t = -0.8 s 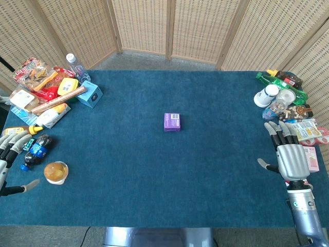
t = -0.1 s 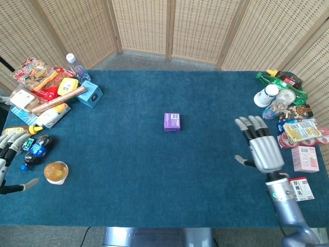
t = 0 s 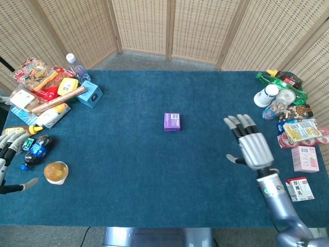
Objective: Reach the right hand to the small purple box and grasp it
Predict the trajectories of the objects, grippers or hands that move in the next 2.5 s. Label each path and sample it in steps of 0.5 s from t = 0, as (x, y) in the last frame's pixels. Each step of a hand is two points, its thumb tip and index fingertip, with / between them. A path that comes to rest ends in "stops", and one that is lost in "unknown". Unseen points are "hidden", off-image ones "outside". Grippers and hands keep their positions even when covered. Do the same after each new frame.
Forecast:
left robot hand: (38, 179)/(29, 134) (37, 177)/(28, 133) (35, 175)/(24, 131) (33, 173)/(21, 129) (31, 171)/(19, 128) (30, 170)/(17, 128)
right robot hand: (227, 155)/(225, 119) (196, 146)/(188, 111) (182, 140)/(172, 108) (175, 139)/(166, 107) (173, 138)/(164, 108) (171, 137)/(163, 108)

